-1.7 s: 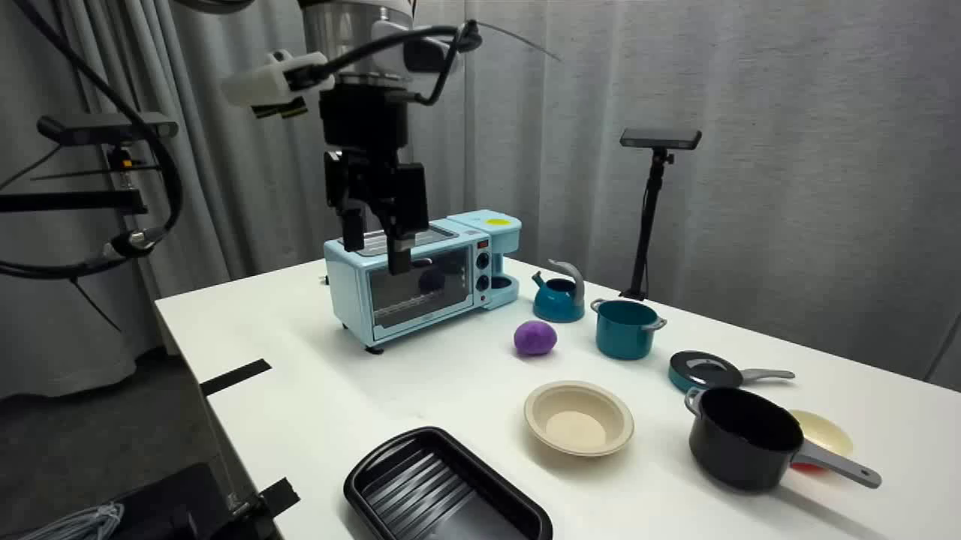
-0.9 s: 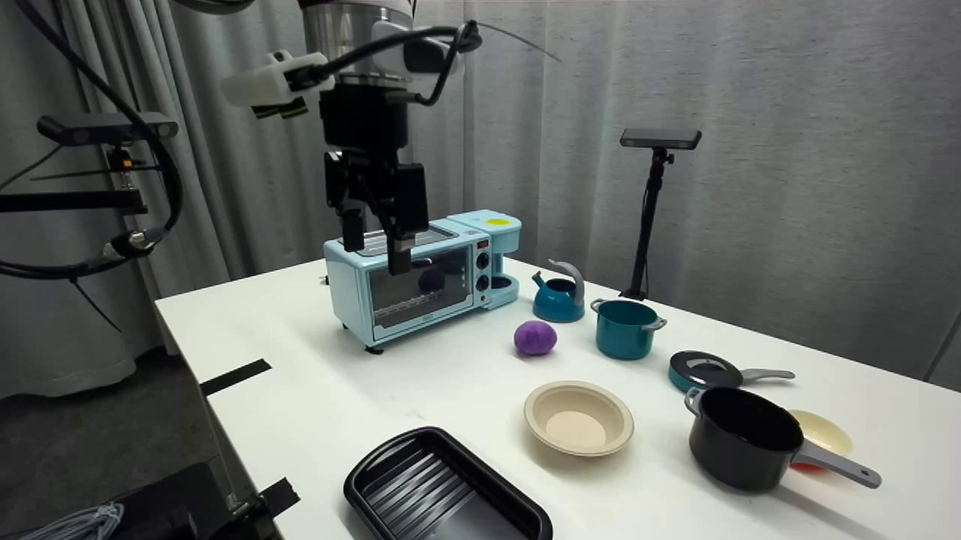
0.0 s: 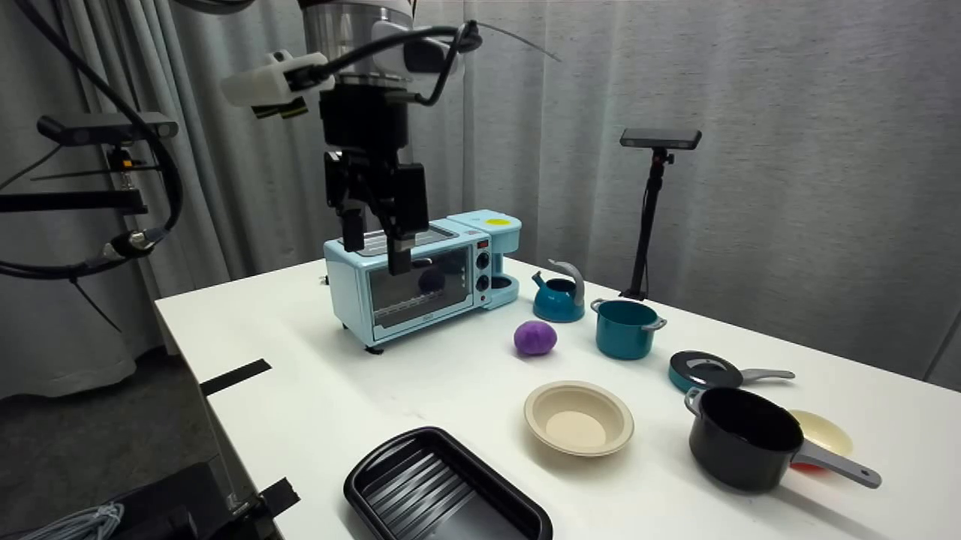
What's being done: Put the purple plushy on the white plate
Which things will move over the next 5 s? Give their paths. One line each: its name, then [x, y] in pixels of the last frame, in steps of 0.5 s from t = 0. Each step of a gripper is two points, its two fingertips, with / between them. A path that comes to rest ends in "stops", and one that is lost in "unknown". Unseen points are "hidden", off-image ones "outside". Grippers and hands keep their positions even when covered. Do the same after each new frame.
gripper: [400, 272]/[357, 251] [400, 272]/[357, 251] [400, 272]/[357, 251] [400, 272]/[357, 251] [400, 272]/[357, 251] [400, 272]/[357, 251] [400, 273]/[358, 251] [453, 254]/[409, 237] [529, 242]/[485, 228] [538, 246]/[498, 232] [539, 284]/[501, 267]

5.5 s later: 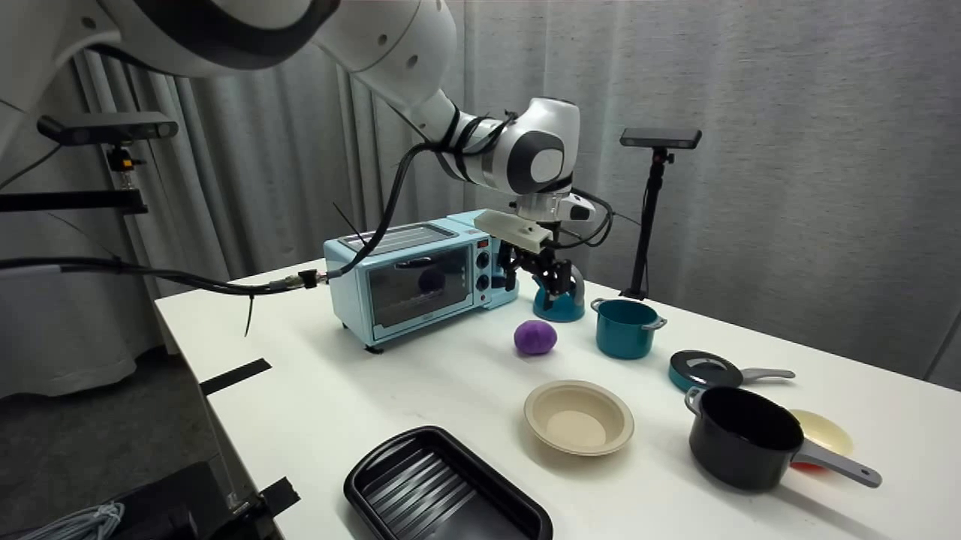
purple plushy: [535, 337] [532, 335] [534, 329] [553, 288] [571, 285] [579, 335] [566, 401] [570, 412] stops
gripper: [547, 309]/[512, 291] [543, 332]/[512, 313] [541, 343]/[521, 330] [557, 292]/[547, 287] [577, 268]/[568, 264] [584, 345]/[575, 339] [569, 409]/[560, 401] [575, 422]/[563, 411] [594, 415]/[561, 386] [605, 369]/[567, 340] [603, 357]/[565, 329]

